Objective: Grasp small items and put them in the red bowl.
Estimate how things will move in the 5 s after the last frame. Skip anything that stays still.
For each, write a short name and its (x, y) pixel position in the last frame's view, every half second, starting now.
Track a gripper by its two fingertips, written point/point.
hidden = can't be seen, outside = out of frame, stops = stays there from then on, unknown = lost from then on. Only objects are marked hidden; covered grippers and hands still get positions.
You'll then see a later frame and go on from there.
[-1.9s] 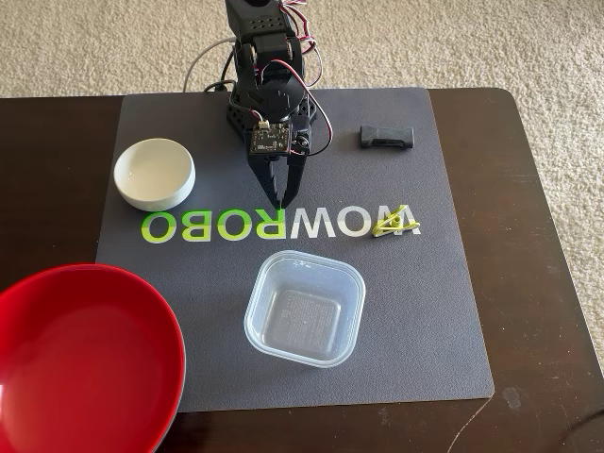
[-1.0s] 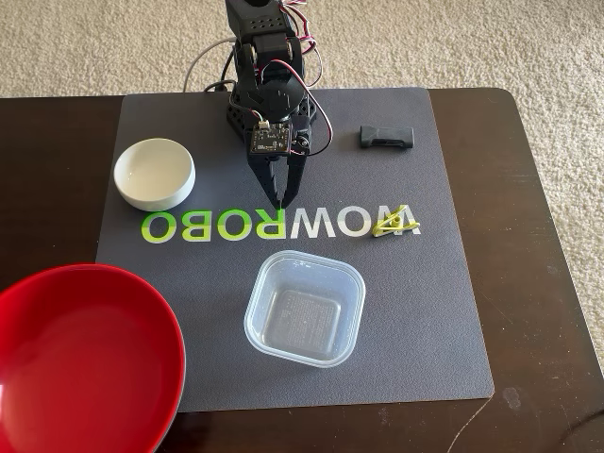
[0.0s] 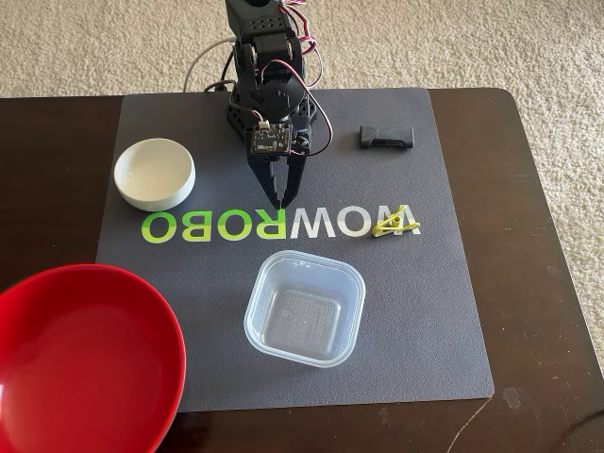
black robot gripper: (277, 209)/(283, 209) (277, 209)/(283, 209) (277, 209)/(283, 209) (277, 209)/(283, 209) (277, 209)/(283, 209) (293, 194)/(302, 189) (332, 156)/(349, 139) (360, 136)/(380, 109) (369, 146)/(385, 116) (373, 152)/(384, 124) (376, 148)/(382, 126)

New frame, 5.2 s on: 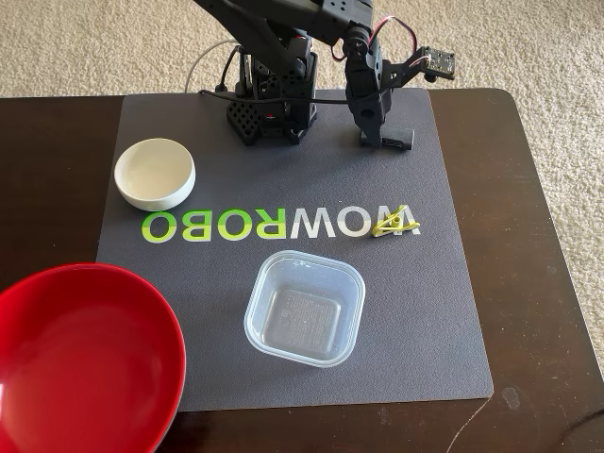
black plastic block: (387, 139) (387, 146) (336, 198) (239, 283) (96, 350) (86, 391) (97, 399) stops
clear plastic container: (305, 309) (305, 309) (305, 309) (305, 309) (305, 309) (305, 309) (305, 309) (314, 314) (287, 328) (185, 357) (82, 385)
black robot gripper: (377, 147)/(381, 126) (375, 151)/(382, 136) (331, 196)/(337, 192) (250, 275)/(249, 287) (113, 340)/(108, 358) (164, 329)/(177, 364) (225, 307)/(247, 317) (257, 305)/(271, 306) (255, 309)/(265, 317) (192, 312)/(214, 335) (130, 314)/(163, 354)

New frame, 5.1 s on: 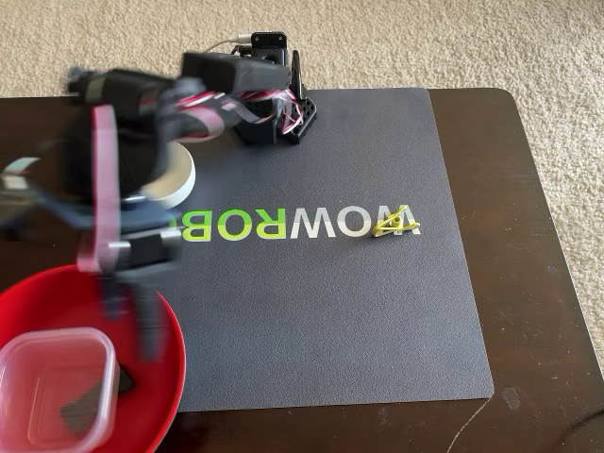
yellow wire clip: (394, 223) (394, 223) (394, 223) (392, 220) (388, 214) (386, 211) (386, 211) (386, 211) (387, 212) (391, 215) (395, 219)
black robot gripper: (113, 315)/(149, 359) (243, 249)/(273, 276) (372, 183)/(397, 193) (379, 210)/(413, 229) (383, 207)/(422, 225) (387, 195)/(426, 216) (390, 195)/(423, 226) (390, 198)/(410, 236) (387, 204)/(387, 242) (386, 208)/(383, 227) (383, 214)/(379, 227)

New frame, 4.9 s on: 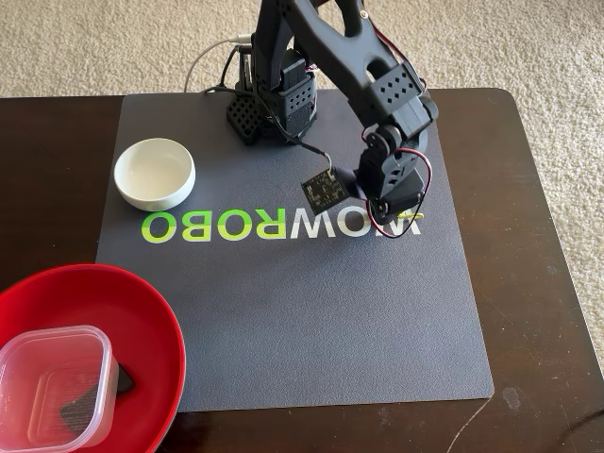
yellow wire clip: (398, 210) (360, 264) (281, 363) (228, 451) (226, 451) (226, 451) (226, 451) (226, 451) (226, 451) (234, 445) (263, 416)
black robot gripper: (388, 204)/(384, 216) (342, 254)/(338, 266) (243, 292)/(240, 300) (214, 318)/(213, 324) (254, 363)/(261, 385) (242, 410)/(250, 451) (213, 432)/(209, 451) (222, 438)/(221, 451) (241, 423)/(243, 438) (345, 386)/(350, 397) (355, 370)/(360, 380)

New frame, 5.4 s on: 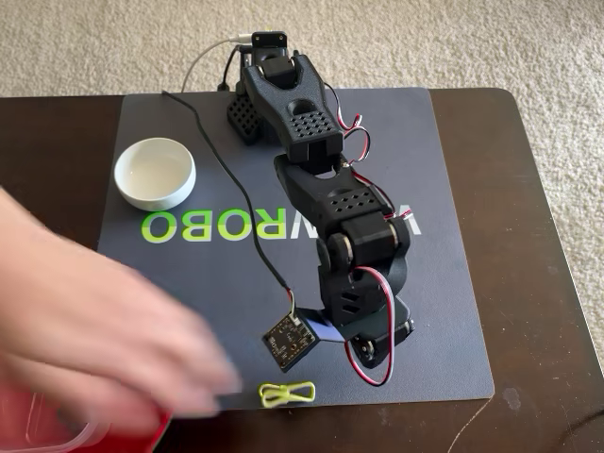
yellow wire clip: (286, 394) (289, 425) (289, 425) (278, 411) (267, 388) (257, 393) (255, 374) (313, 360) (209, 347) (75, 361) (74, 362)
black robot gripper: (362, 357)/(368, 366) (332, 385)/(352, 426) (288, 389)/(298, 422) (284, 389)/(294, 410) (280, 377)/(288, 382) (265, 379)/(271, 397) (265, 370)/(270, 378) (332, 351)/(337, 360) (232, 333)/(221, 357) (96, 329)/(57, 389) (168, 118)/(161, 160)

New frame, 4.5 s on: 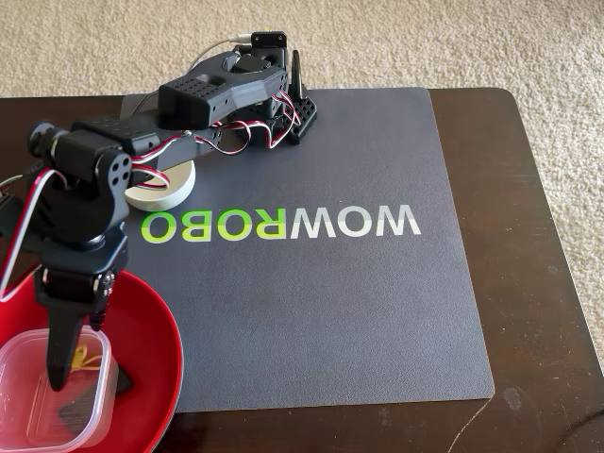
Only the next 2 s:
black robot gripper: (96, 329)/(57, 389) (168, 118)/(161, 160) (147, 162)/(139, 193) (152, 187)/(148, 204) (156, 187)/(153, 200)

